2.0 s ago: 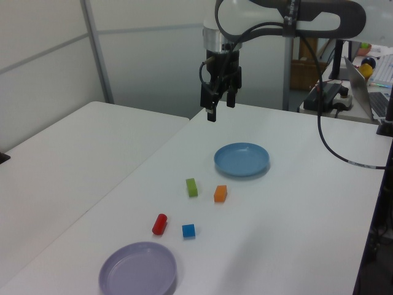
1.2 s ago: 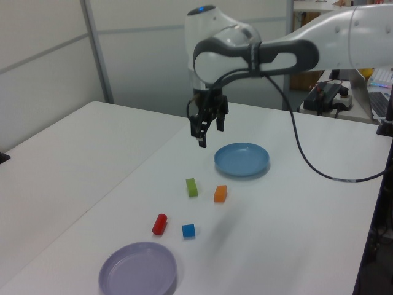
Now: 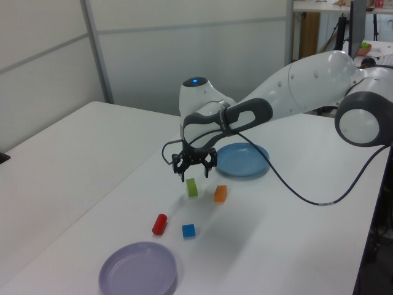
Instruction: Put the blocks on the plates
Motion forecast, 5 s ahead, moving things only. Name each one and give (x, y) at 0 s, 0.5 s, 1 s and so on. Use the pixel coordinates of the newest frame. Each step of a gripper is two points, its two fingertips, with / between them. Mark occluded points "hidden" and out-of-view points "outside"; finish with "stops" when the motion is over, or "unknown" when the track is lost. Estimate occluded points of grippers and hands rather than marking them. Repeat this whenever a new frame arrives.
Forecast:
green block: (192, 187) (192, 187) (193, 184) (220, 151) (233, 149) (233, 154) (232, 164) stops
gripper: (206, 176)/(185, 180) (200, 185)/(185, 187) (197, 183)/(188, 184) (222, 150)/(213, 151) (236, 148)/(228, 149) (238, 152)/(230, 153) (241, 156)/(221, 159) (227, 161)/(207, 171) (228, 177)/(217, 192) (228, 187)/(220, 201) (224, 187)/(219, 197)

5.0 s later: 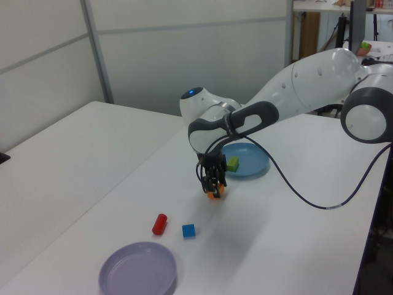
orange block: (216, 191) (225, 160) (246, 160) (251, 163) stops
red cylinder block: (160, 224) (160, 224) (160, 224) (160, 224) (160, 224) (160, 224) (160, 224) (160, 224) (160, 224) (156, 215) (147, 220)
gripper: (224, 187)/(219, 197) (233, 157)/(226, 165) (258, 153)/(252, 162) (258, 158)/(250, 169) (226, 154)/(215, 170) (197, 177)/(188, 195) (176, 196)/(168, 215) (164, 212)/(156, 232) (165, 214)/(157, 235) (164, 216)/(157, 230) (154, 205)/(146, 220)

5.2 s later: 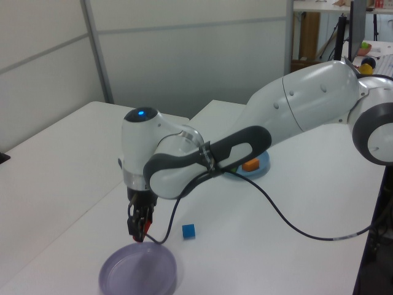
red cylinder block: (142, 230) (142, 245) (148, 260) stops
blue cube: (189, 231) (189, 231) (189, 231) (189, 231) (189, 231) (189, 231) (188, 231) (185, 226) (166, 236) (151, 259) (146, 274)
gripper: (149, 221)/(140, 237) (148, 236)/(141, 254) (149, 240)/(141, 264) (173, 200)/(164, 223) (195, 197)/(193, 218) (194, 210)/(194, 232) (191, 225)/(191, 242) (187, 226)/(187, 235) (168, 224)/(167, 234) (152, 257)/(147, 269) (153, 257)/(143, 279)

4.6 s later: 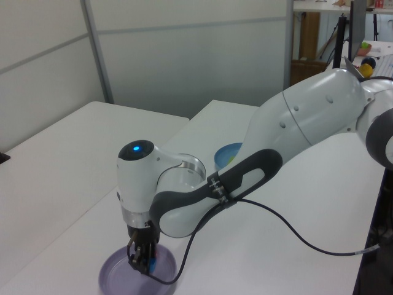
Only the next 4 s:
blue cube: (149, 265) (145, 277) stops
gripper: (151, 260)/(145, 271) (153, 254)/(141, 279) (184, 197)/(168, 220) (222, 151)/(203, 169) (240, 122)/(221, 136) (242, 108)/(223, 121) (236, 102)/(214, 114) (234, 102)/(214, 115) (235, 104)/(218, 118)

